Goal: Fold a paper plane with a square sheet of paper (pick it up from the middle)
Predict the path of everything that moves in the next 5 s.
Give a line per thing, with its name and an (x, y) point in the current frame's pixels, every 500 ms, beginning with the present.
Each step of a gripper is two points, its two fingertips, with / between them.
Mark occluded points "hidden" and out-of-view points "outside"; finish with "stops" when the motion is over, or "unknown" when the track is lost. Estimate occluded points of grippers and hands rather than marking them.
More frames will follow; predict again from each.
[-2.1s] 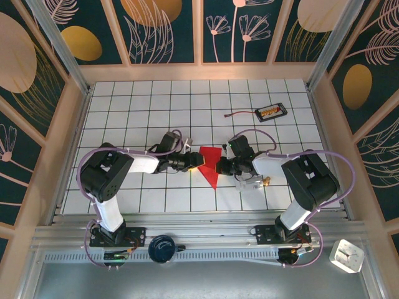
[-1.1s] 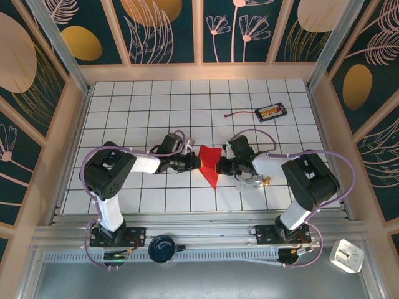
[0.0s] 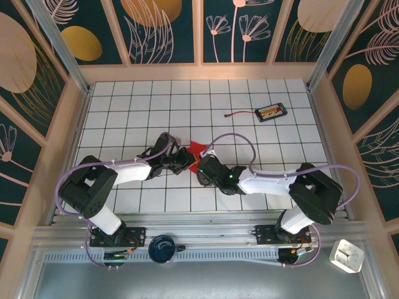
red folded paper: (199, 160) (199, 160) (199, 161) (199, 162) (201, 164) (203, 165) stops
robot's left gripper: (195, 161)/(195, 161) (196, 161)/(196, 161) (196, 162)/(196, 162) (197, 163)/(197, 163) (194, 163)/(197, 160) (189, 157)/(193, 153) (191, 165)/(194, 162) (192, 168)/(196, 166) (193, 168)/(197, 166) (199, 164)/(201, 163) (208, 163)/(209, 163)
robot's right gripper: (201, 173)/(210, 170) (201, 172)/(208, 169) (202, 170)/(207, 168) (204, 169)/(207, 168) (210, 171)/(210, 171) (209, 172)/(209, 172) stops

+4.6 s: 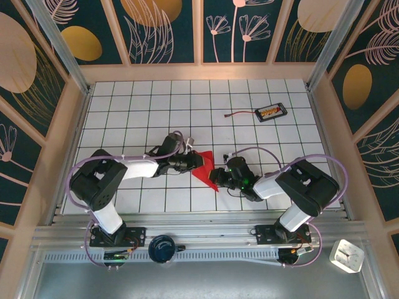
robot's right gripper: (210, 175)/(210, 175) (210, 175)/(210, 175) (210, 174)/(210, 174) (210, 175)/(210, 175) (210, 175)/(210, 175) (211, 175)/(211, 176) (212, 180)/(213, 180) (213, 180)/(214, 180) (213, 181)/(215, 181) (215, 184)/(216, 184) (217, 183)/(217, 183)

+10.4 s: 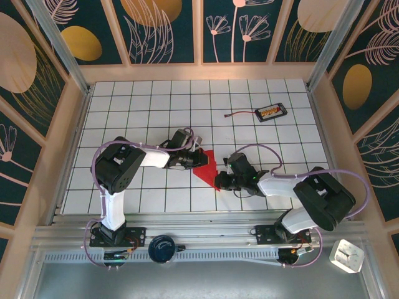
robot's right gripper: (215, 183)/(216, 183) (216, 184)/(216, 184) (217, 188)/(217, 188) (219, 191)/(219, 191) (213, 181)/(213, 181) (211, 180)/(211, 180) (213, 184)/(213, 184) (216, 191)/(216, 191) (212, 179)/(212, 179) (213, 182)/(213, 182) (214, 183)/(214, 183)

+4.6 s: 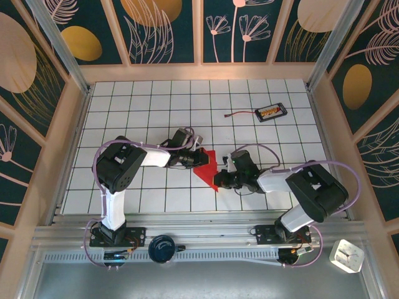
robot's left gripper: (208, 162)/(208, 162) (208, 161)/(210, 160) (208, 159)/(210, 159) (211, 176)/(211, 176) (213, 176)/(213, 176) (212, 176)/(212, 176) (208, 166)/(208, 166) (206, 156)/(206, 156) (207, 152)/(207, 152) (202, 142)/(202, 141) (189, 151)/(193, 149)
robot's right gripper: (214, 182)/(214, 182) (214, 183)/(214, 183) (214, 183)/(214, 183) (214, 183)/(214, 183) (214, 183)/(214, 183) (215, 184)/(215, 184) (215, 184)/(215, 184) (215, 184)/(215, 184) (215, 183)/(215, 183) (214, 183)/(215, 183) (217, 169)/(219, 169)

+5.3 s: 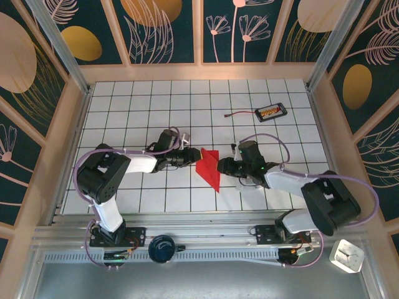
red folded paper: (209, 168) (209, 167) (208, 167) (208, 167) (208, 166) (212, 159) (238, 135) (228, 153) (220, 157) (213, 161) (215, 159)
robot's left gripper: (198, 159)/(201, 157) (197, 161)/(201, 159) (197, 161)/(201, 159) (198, 162)/(201, 160) (198, 161)/(202, 159) (193, 149)/(198, 146) (177, 136)/(182, 133) (165, 135)/(170, 131) (163, 135)/(169, 132) (187, 148)/(191, 145) (206, 157)/(207, 157)
robot's right gripper: (217, 166)/(222, 168) (216, 170)/(221, 171) (212, 172)/(220, 173) (213, 172)/(218, 173) (215, 173)/(215, 173) (220, 162)/(220, 162) (239, 144)/(239, 144) (227, 161)/(227, 161) (205, 169)/(208, 167) (207, 158)/(212, 158) (217, 169)/(218, 169)

